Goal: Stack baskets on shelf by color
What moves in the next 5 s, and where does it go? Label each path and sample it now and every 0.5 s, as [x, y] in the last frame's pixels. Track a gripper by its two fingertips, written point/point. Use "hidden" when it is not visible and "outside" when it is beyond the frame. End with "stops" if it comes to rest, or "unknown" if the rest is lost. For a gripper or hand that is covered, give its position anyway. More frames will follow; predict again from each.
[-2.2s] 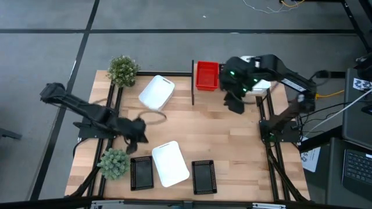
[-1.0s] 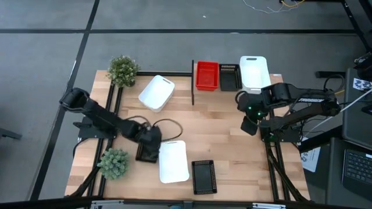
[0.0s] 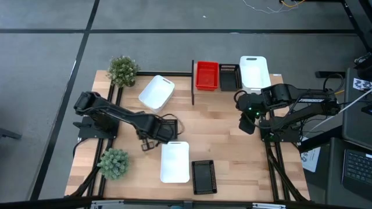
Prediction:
black perforated basket: [163, 129] [177, 125] [190, 120] [201, 116] [202, 116] [203, 114] [203, 113] [200, 115] [200, 111] [214, 93] [227, 76]
black perforated basket: [204, 177] [208, 178] [211, 178] stops
white plastic basket: [175, 162] [180, 161] [186, 159] [190, 158] stops
robot's left gripper: [142, 131]/[142, 131] [174, 131]/[174, 131] [164, 137]/[164, 137] [149, 138]/[149, 138] [143, 136]/[143, 136] [144, 135]/[144, 135] [145, 136]/[145, 136] stops
robot's right gripper: [240, 121]/[242, 117] [240, 121]/[242, 117] [231, 126]/[232, 121] [202, 128]/[203, 123] [191, 128]/[192, 124] [193, 125]/[194, 120] [196, 125]/[197, 121] [199, 128]/[199, 127] [195, 133]/[195, 133] [205, 119]/[205, 119] [237, 84]/[237, 84]

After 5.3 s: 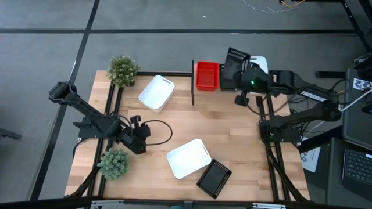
black perforated basket: [235, 66] [234, 69] [232, 73] [231, 76] stops
black perforated basket: [214, 179] [214, 179] [214, 179] [214, 179] [214, 179] [214, 179] [214, 179] [214, 179] [220, 169] [228, 146] [226, 141]
robot's left gripper: [150, 134]/[150, 134] [152, 127]/[152, 127] [157, 126]/[157, 126] [157, 126]/[157, 126] [157, 126]/[157, 126] [157, 126]/[157, 126] stops
robot's right gripper: [235, 82]/[235, 82] [236, 80]/[236, 80] [236, 86]/[236, 86] [235, 87]/[235, 84] [232, 88]/[233, 84] [230, 120]/[230, 117] [220, 154]/[221, 151] [213, 171]/[213, 167] [223, 162]/[223, 158] [221, 131]/[221, 127] [217, 142]/[218, 138]

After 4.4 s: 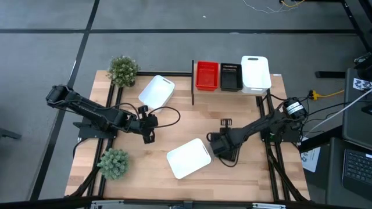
black perforated basket: [228, 147] [226, 141] [226, 139] [225, 138] [226, 137] [225, 129] [227, 105] [235, 71] [230, 70] [232, 74] [230, 74]
robot's right gripper: [222, 135]/[222, 132] [220, 135]/[220, 132] [218, 153]/[219, 149] [221, 153]/[222, 149] [225, 153]/[226, 149] [221, 150]/[221, 150] [224, 119]/[224, 119] [229, 86]/[229, 86] [232, 85]/[232, 85] [233, 89]/[233, 89] [230, 89]/[230, 89]

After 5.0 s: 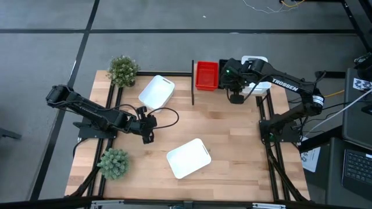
white plastic basket: [156, 93] [156, 93] [156, 93] [156, 93] [156, 93] [156, 93] [156, 93] [156, 93] [156, 96] [161, 117] [165, 131]
robot's left gripper: [156, 123]/[156, 123] [156, 123]/[156, 123] [156, 123]/[156, 123] [156, 123]/[156, 123] [156, 123]/[156, 123] [156, 123]/[156, 123] [158, 121]/[158, 121] [158, 117]/[158, 117] [153, 101]/[153, 101] [176, 137]/[176, 137] [166, 141]/[166, 141]
robot's right gripper: [230, 89]/[230, 89] [230, 88]/[230, 86] [231, 83]/[232, 80] [230, 80]/[232, 77] [231, 80]/[232, 78] [231, 85]/[232, 82] [234, 97]/[235, 94] [215, 129]/[215, 127] [216, 146]/[217, 143] [219, 155]/[220, 152] [200, 163]/[200, 160]

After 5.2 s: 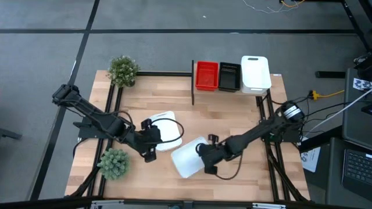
white plastic basket: [192, 157] [208, 154] [208, 152] [210, 146] [212, 138] [214, 131] [213, 131] [220, 126] [227, 122] [234, 118] [257, 71]
robot's right gripper: [203, 157]/[203, 155] [230, 132]/[230, 130] [193, 172]/[193, 170] [213, 170]/[213, 168] [225, 156]/[225, 154] [228, 145]/[228, 143] [225, 153]/[224, 147] [218, 153]/[217, 144] [214, 151]/[214, 151] [224, 142]/[224, 142] [241, 94]/[241, 94]

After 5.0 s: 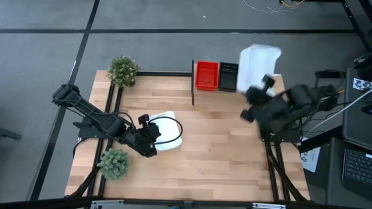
white plastic basket: [257, 71] [269, 65] [261, 67] [257, 70] [257, 71] stops
white plastic basket: [165, 131] [165, 131] [165, 131] [165, 131] [165, 131] [165, 131] [165, 131] [202, 131] [208, 131] [215, 124] [225, 116]
robot's left gripper: [162, 134]/[162, 134] [162, 133]/[162, 133] [162, 133]/[162, 133] [162, 133]/[162, 133] [162, 133]/[162, 133] [159, 137]/[159, 137] [146, 131]/[146, 131] [180, 139]/[180, 139] [160, 134]/[160, 134] [157, 132]/[157, 132] [149, 132]/[149, 132]
robot's right gripper: [241, 94]/[241, 94] [253, 84]/[253, 84] [248, 79]/[248, 79] [247, 84]/[247, 84] [246, 86]/[248, 82] [243, 95]/[245, 92] [247, 110]/[249, 106] [244, 127]/[245, 123] [213, 154]/[212, 150] [211, 154]/[210, 150] [212, 154]/[212, 154]

